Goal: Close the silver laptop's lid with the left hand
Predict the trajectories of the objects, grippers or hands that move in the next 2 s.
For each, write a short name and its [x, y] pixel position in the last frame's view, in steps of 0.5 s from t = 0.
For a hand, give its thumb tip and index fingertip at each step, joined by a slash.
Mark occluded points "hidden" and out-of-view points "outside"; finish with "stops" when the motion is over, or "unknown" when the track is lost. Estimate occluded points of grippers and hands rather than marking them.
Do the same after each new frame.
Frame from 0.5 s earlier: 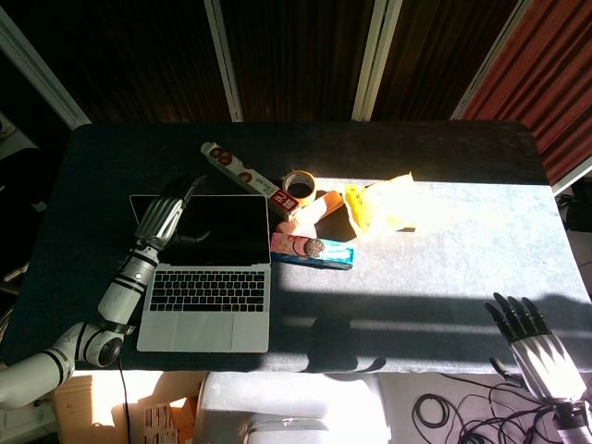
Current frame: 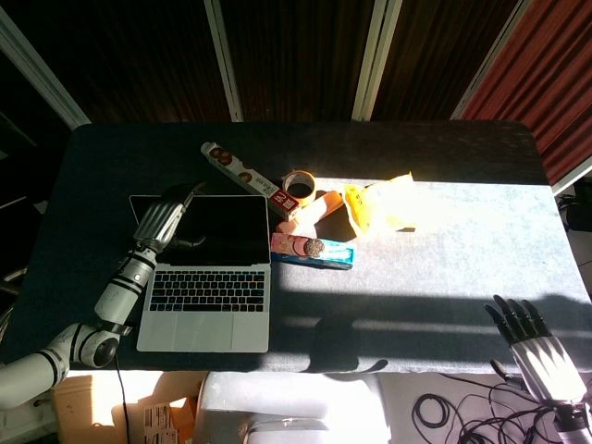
silver laptop: [204, 273] [204, 281] [204, 305] [203, 311] [206, 312]
left robot hand: [205, 238]/[205, 183] [202, 249]/[207, 207] [197, 298]/[211, 258] [190, 344]/[203, 302] [184, 385]/[202, 339]
right robot hand: [491, 361]/[486, 305] [487, 364]/[478, 310] [484, 367]/[474, 312] [481, 369]/[469, 313] [478, 371]/[465, 316]

